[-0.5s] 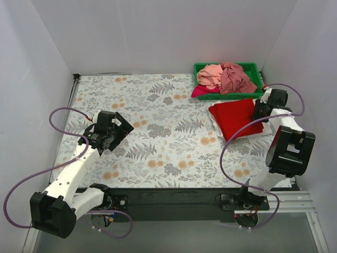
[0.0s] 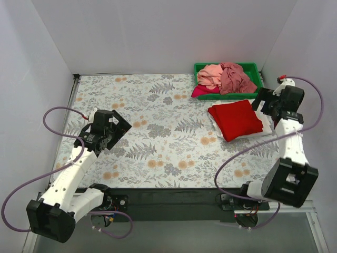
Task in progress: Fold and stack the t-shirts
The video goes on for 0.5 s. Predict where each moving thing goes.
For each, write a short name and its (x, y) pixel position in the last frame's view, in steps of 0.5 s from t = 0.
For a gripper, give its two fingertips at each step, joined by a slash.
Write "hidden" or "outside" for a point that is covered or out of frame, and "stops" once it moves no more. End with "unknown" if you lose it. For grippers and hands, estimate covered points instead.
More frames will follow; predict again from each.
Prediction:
robot's left gripper: (117, 140)/(130, 125) (109, 145)/(122, 129)
robot's right gripper: (253, 104)/(271, 108) (239, 131)/(255, 135)

